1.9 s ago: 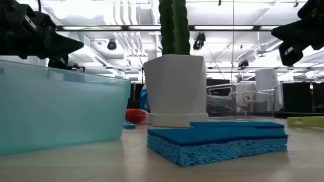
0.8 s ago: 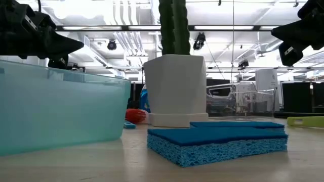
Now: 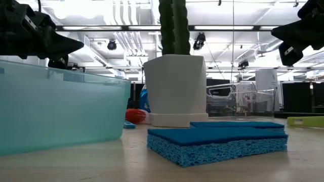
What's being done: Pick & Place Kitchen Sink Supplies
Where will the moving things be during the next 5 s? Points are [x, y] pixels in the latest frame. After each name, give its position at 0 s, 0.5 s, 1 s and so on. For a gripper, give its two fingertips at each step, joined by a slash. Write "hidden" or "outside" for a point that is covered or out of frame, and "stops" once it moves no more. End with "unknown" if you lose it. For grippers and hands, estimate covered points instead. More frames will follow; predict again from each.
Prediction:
robot's right gripper: [272, 34]/[272, 34] [271, 29]/[271, 29] [263, 34]/[263, 36] [273, 12]/[277, 28] outside outside outside outside outside outside outside

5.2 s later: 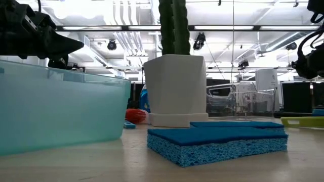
blue sponge: [321, 113] [307, 84] [293, 56] [278, 28] [250, 39] [237, 53] [235, 66] [237, 80] [240, 96] [241, 107] [240, 112]
robot's right gripper: outside outside outside [266, 29]/[279, 37] [240, 38]/[251, 44] [230, 55]/[239, 58] [232, 67]/[239, 69] [234, 81]/[240, 83] [237, 97]/[244, 98] [236, 109]/[243, 110] [237, 113]/[243, 113]

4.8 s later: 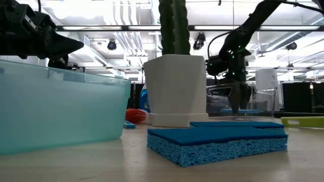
robot's right gripper: [237, 113]/[244, 113] [236, 112]/[244, 113] [236, 105]/[245, 107] [233, 84]/[243, 87] [235, 64]/[244, 71] [245, 37]/[242, 53] [255, 31]/[244, 51] [264, 73]/[241, 83] [266, 107]/[240, 108] [269, 116]/[242, 115] [261, 122]/[239, 120]

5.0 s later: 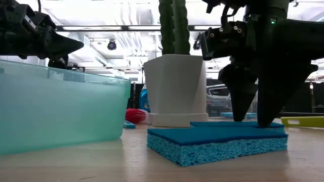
blue sponge: [237, 128] [237, 128] [237, 128] [234, 128] [229, 118] [263, 82] [277, 29] [261, 26] [243, 41] [240, 53] [242, 67]
robot's right gripper: [261, 122]/[239, 120] [269, 132]/[244, 129] [260, 135]/[240, 130] [254, 135]/[239, 130] [253, 119]/[239, 119] [313, 76]/[280, 89] [304, 14]/[293, 35] [269, 22]/[274, 33] [248, 41]/[256, 46] [244, 53]/[254, 56] [246, 68]/[256, 70]

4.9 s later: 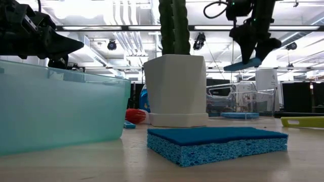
blue sponge: [242, 65] [240, 77] [237, 89] [237, 94] [237, 99] [242, 106] [241, 107] [239, 108] [240, 109] stops
robot's right gripper: [246, 65]/[256, 67] [243, 77]/[253, 80] [242, 90]/[250, 91] [242, 96]/[251, 97] [243, 99]/[252, 100] [248, 106]/[257, 106] [242, 106]/[251, 107] [243, 108]/[253, 108] [243, 108]/[253, 108] [244, 108]/[255, 108] [242, 91]/[253, 93]

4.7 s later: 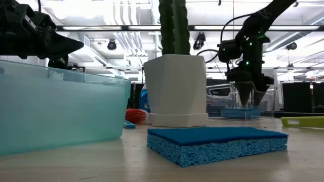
blue sponge: [216, 144] [216, 144] [216, 144] [216, 144] [216, 144] [216, 144] [216, 144] [215, 144] [215, 144] [230, 124] [269, 75]
robot's right gripper: [245, 105]/[257, 105] [244, 80]/[254, 86] [251, 49]/[255, 63] outside/[250, 32] outside/[234, 39] [241, 39]/[202, 71] [248, 108]/[207, 115] [245, 125]/[205, 121] [252, 150]/[208, 137] [251, 137]/[215, 130] [313, 86]/[257, 106]

